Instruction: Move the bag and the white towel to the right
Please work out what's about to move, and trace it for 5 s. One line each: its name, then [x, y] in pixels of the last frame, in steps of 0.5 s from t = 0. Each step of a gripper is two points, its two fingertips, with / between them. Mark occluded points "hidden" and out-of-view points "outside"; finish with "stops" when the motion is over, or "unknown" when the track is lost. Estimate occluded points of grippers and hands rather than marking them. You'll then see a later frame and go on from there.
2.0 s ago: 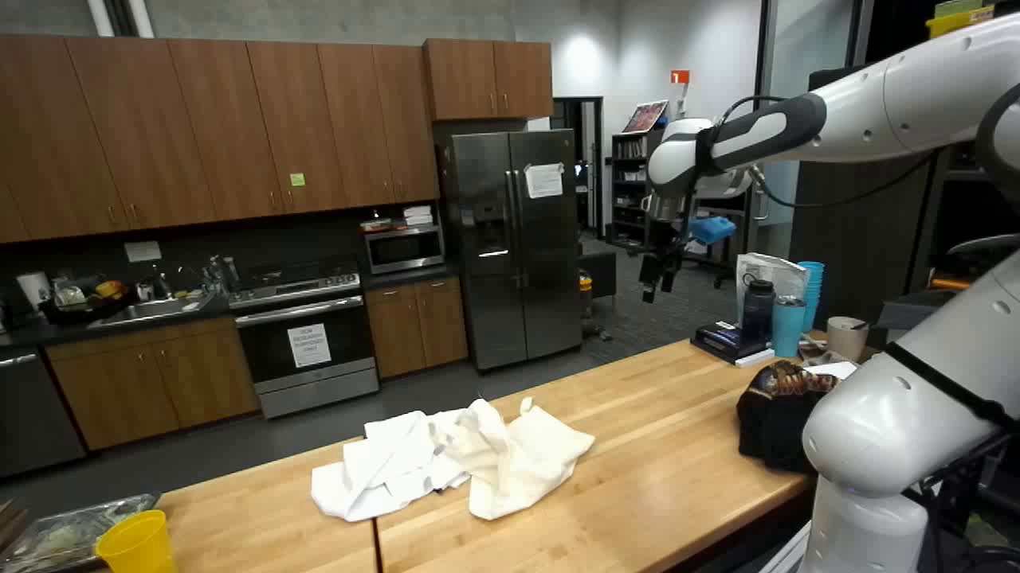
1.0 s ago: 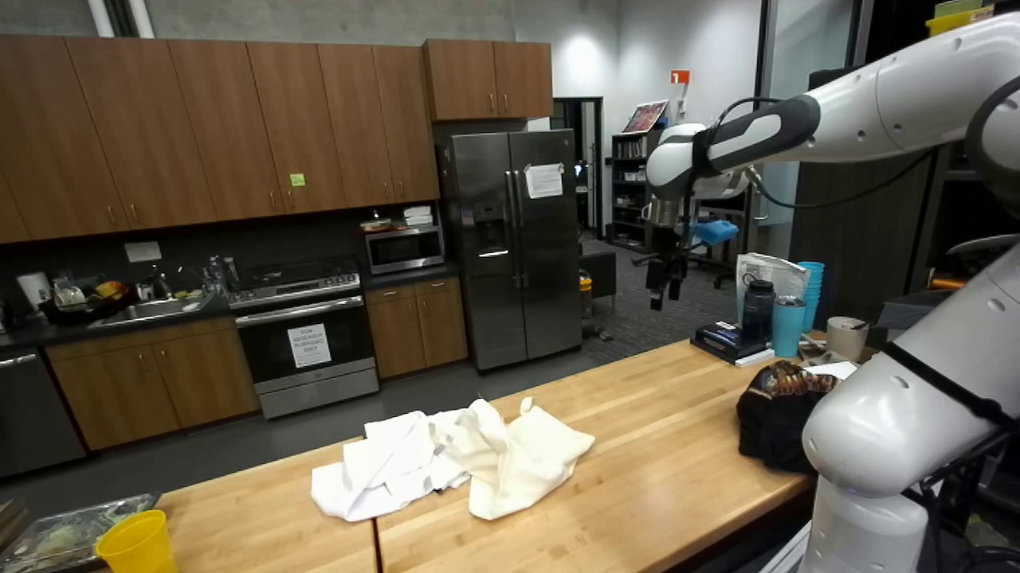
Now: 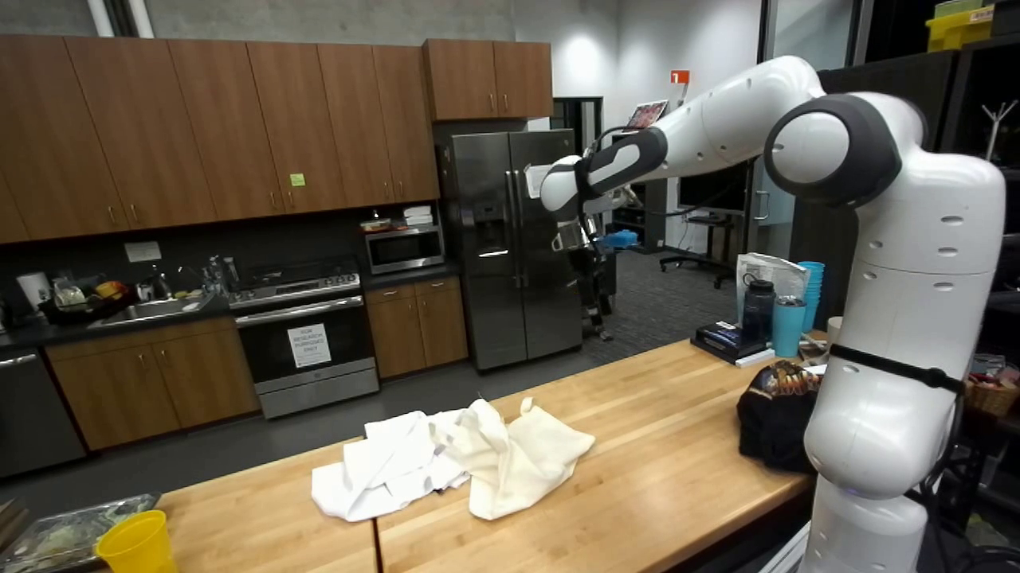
gripper: [607, 316]/[599, 326] [568, 359]/[559, 356] [566, 361]/[557, 358] [533, 387]/[522, 384] [491, 392]/[471, 395] [512, 420]/[486, 432] [513, 420]/[502, 425] [492, 375]/[489, 375] [510, 381]/[492, 385] [532, 408]/[508, 422] [505, 409]/[482, 422]

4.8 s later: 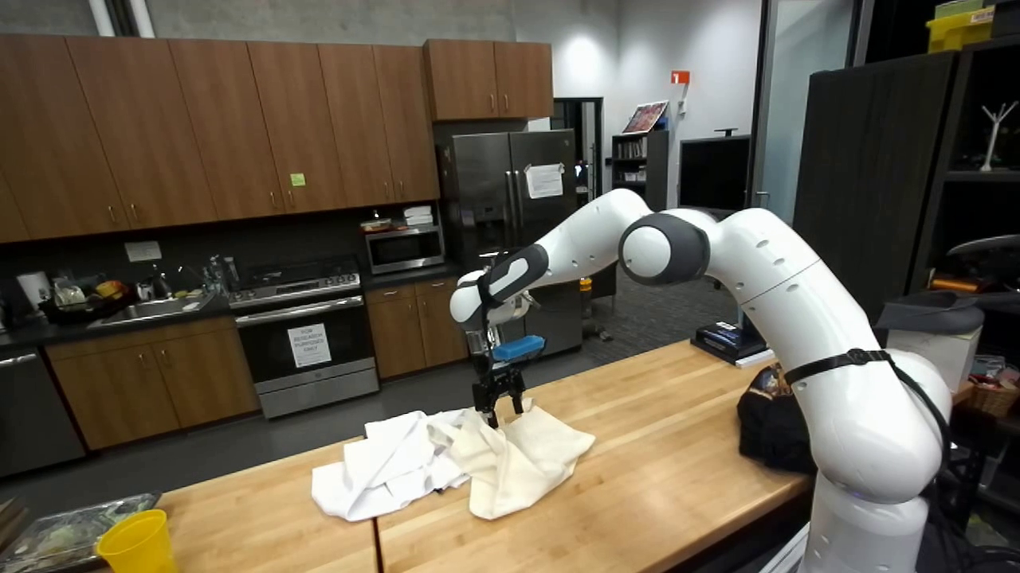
cream tote bag: [515, 457] [515, 457] [515, 457] [514, 456] [506, 439] [488, 398] [472, 360] [503, 345] [486, 342] [546, 330] [618, 316]
gripper: [519, 413]/[496, 427] [489, 405]/[465, 417] [505, 426]/[480, 434] [501, 434]/[490, 438] [484, 411]/[483, 412] [470, 333]/[469, 333] [483, 278]/[482, 278] [500, 264]/[498, 264] [499, 264]/[498, 264] [536, 213]/[535, 213] [621, 222]/[620, 221]

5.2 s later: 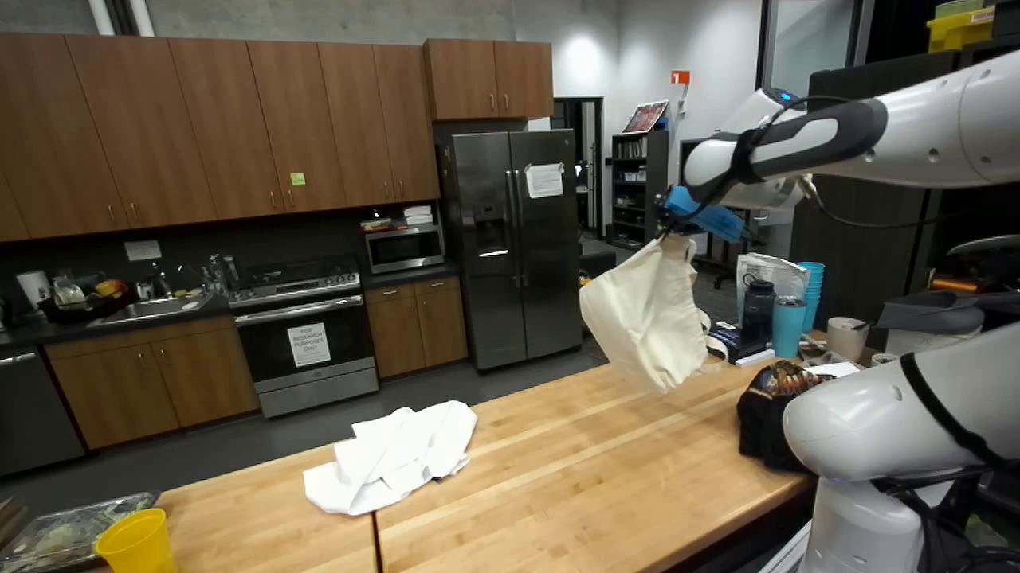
cream tote bag: [647, 317] [738, 339] [760, 360] [744, 379] [739, 395] [729, 408] [728, 409] [717, 436] [712, 449] stops
gripper: [660, 240]/[658, 239] [767, 271]/[766, 270] [828, 290]/[826, 289] [791, 307]/[789, 306] [783, 333]/[781, 332] [753, 342]/[751, 342] [753, 342]/[751, 342] [759, 340]/[749, 340] [763, 336]/[741, 335] [689, 338]/[654, 341] [632, 356]/[602, 366]

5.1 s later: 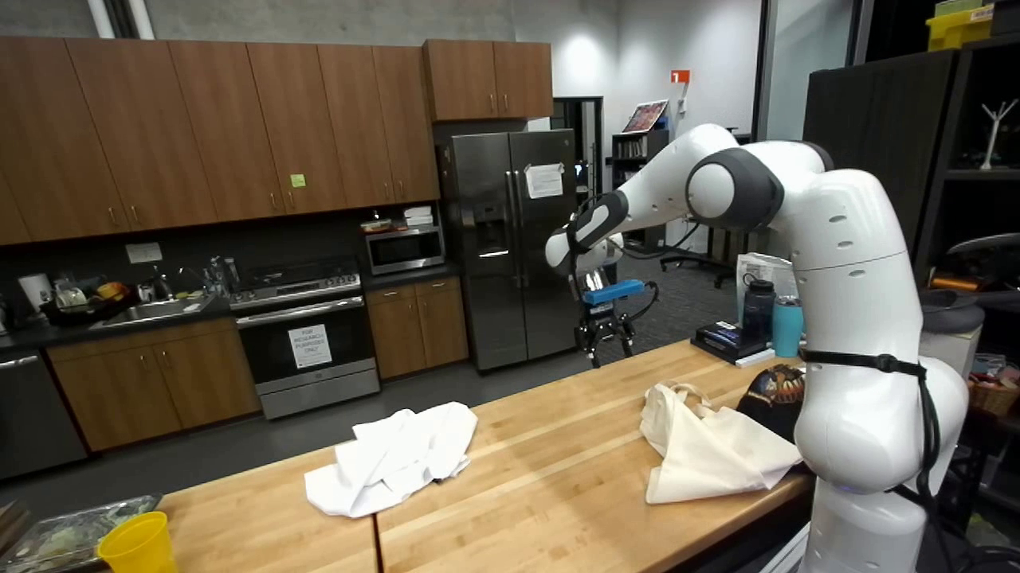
gripper: [629, 358]/[600, 368] [626, 358]/[597, 368] [613, 345]/[593, 362] [572, 336]/[564, 356] [524, 347]/[523, 368] [513, 358]/[509, 380] [520, 359]/[517, 382] [473, 375]/[465, 398] [424, 404]/[413, 425] [435, 422]/[426, 442] [446, 432]/[441, 442]

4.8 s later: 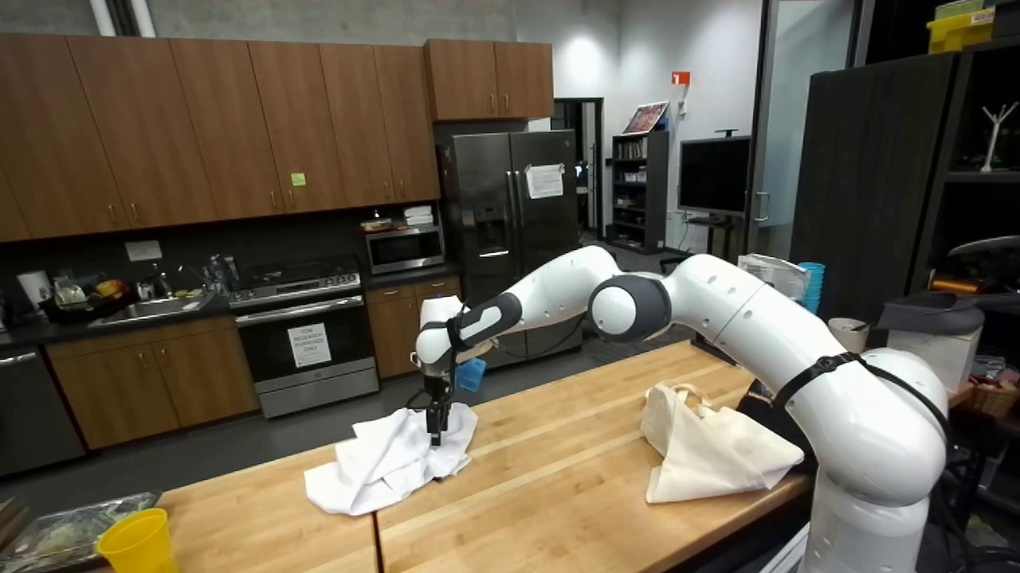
white towel: [392, 458] [392, 458] [392, 458] [392, 460] [391, 462] [390, 461] [398, 456] [418, 452] [447, 445] [522, 427] [587, 412]
gripper: [443, 429]/[437, 443] [446, 435]/[445, 438] [451, 435]/[448, 442] [455, 439]/[450, 455] [453, 445]/[452, 451] [453, 443]/[453, 443] [474, 429]/[474, 429] [506, 420]/[505, 420] [538, 403]/[538, 403] [606, 382]/[606, 382] [676, 374]/[676, 374]

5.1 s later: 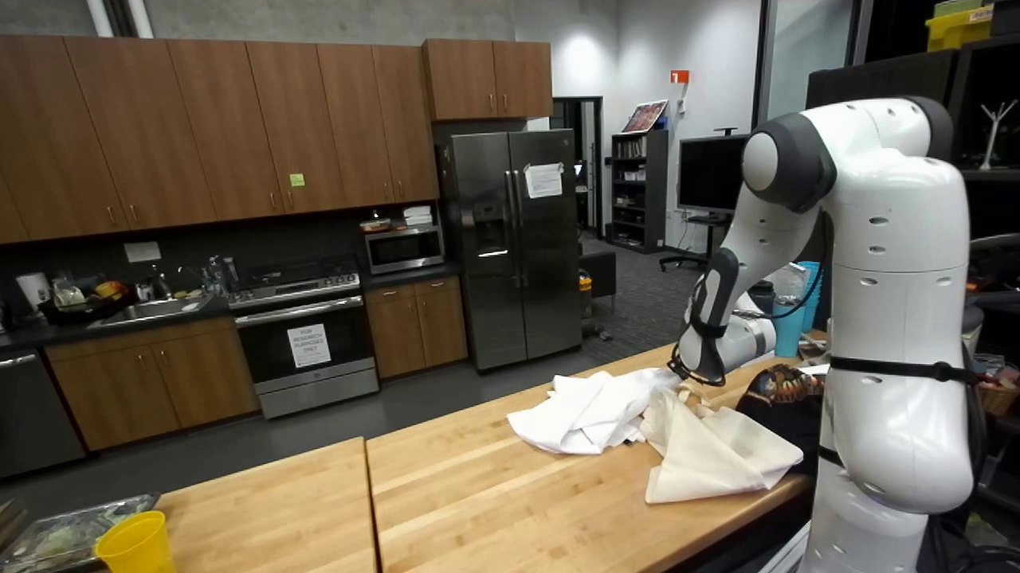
white towel: [594, 411] [599, 409] [599, 409] [599, 409] [599, 409] [599, 409] [593, 412] [580, 409] [586, 401] [588, 365] [604, 328]
gripper: [683, 377]/[682, 377] [692, 385]/[687, 388] [679, 378]/[667, 387] [634, 348]/[610, 365] [603, 382]/[579, 399] [605, 394]/[575, 403] [587, 413]/[559, 418] [564, 410]/[555, 412] [568, 397]/[566, 398] [578, 347]/[576, 349] [613, 295]/[611, 296]

